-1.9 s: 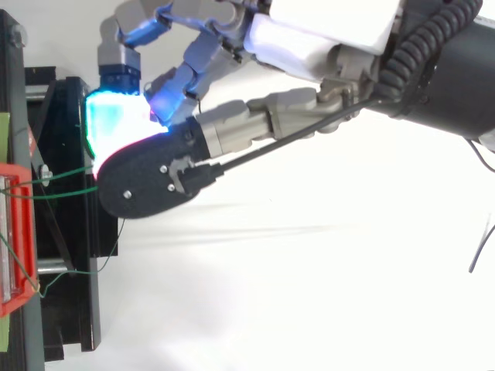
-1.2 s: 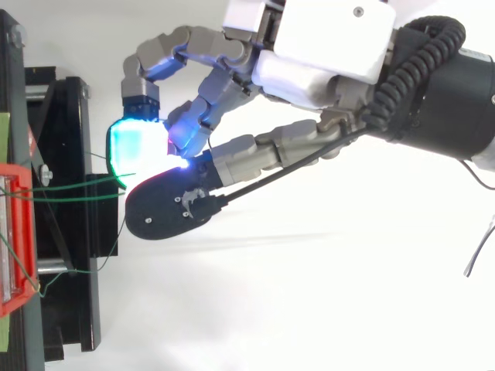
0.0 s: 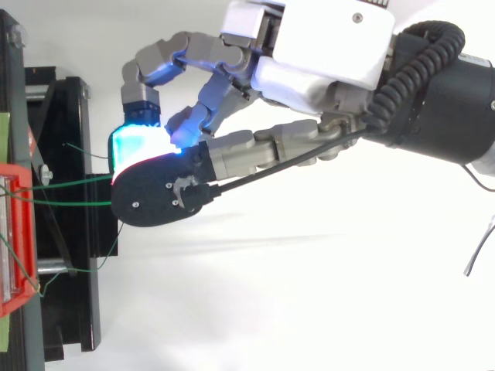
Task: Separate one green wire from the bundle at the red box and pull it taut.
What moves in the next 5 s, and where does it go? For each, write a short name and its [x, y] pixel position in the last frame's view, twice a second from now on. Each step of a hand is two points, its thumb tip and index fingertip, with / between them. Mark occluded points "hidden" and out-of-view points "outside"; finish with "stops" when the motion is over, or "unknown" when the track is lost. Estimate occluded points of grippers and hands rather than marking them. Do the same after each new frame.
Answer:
green wire: [73, 183] [74, 187] [75, 190] [77, 194] [80, 195] [84, 186] [90, 167] [97, 172] [105, 176] [114, 179] [131, 165]
green wire: [73, 204] [74, 208] [75, 211] [77, 215] [80, 215] [85, 205] [91, 185] [98, 186] [105, 188] [114, 187] [132, 167]
five-fingered robot hand: [114, 195]/[125, 189] [115, 202]/[124, 192] [115, 208]/[123, 195] [117, 215]/[125, 195] [123, 219]/[130, 190] [133, 205]/[139, 176] [149, 168]/[156, 153] [161, 173]/[166, 159] [172, 178]/[176, 164] [191, 181]/[193, 166] [229, 156]/[232, 135]

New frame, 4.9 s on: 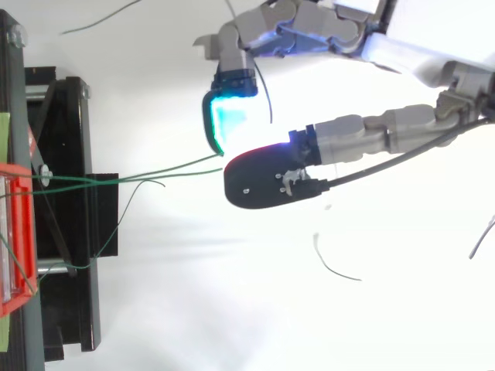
green wire: [128, 177] [139, 117] [127, 104] [134, 138] [123, 160] [107, 165] [101, 175] [101, 176] [101, 172] [101, 172] [103, 176]
green wire: [130, 179] [140, 117] [128, 129] [133, 168] [122, 196] [107, 206] [101, 211] [102, 221] [102, 248] [100, 267] [93, 277]
green wire with thin tail: [56, 265] [76, 260] [59, 265] [57, 264] [56, 270] [57, 265] [56, 265] stops
five-fingered robot hand: [227, 175]/[227, 156] [240, 82]/[252, 53] [222, 83]/[238, 49] [234, 138]/[241, 112] [220, 170]/[220, 162] [191, 180]/[191, 186] [179, 193]/[179, 198] [179, 193]/[179, 197] [180, 185]/[179, 190] [180, 183]/[180, 187] [183, 187]/[184, 189]

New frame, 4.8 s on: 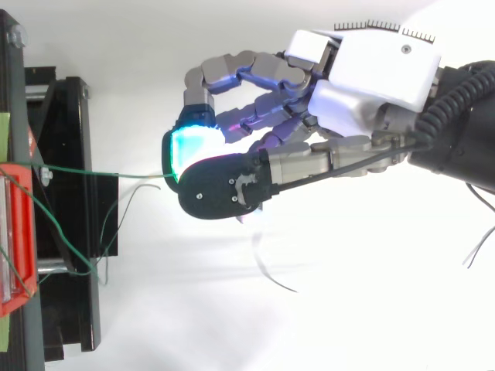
green wire: [101, 174] [105, 179] [107, 185] [105, 193] [101, 195] [101, 191] [101, 187] stops
green wire: [96, 272] [88, 283] [84, 289] [95, 273] [93, 277] [91, 279] [90, 278] stops
five-fingered robot hand: [180, 186]/[181, 189] [188, 188]/[190, 188] [192, 191]/[195, 188] [187, 199]/[190, 194] [181, 201]/[182, 196] stops

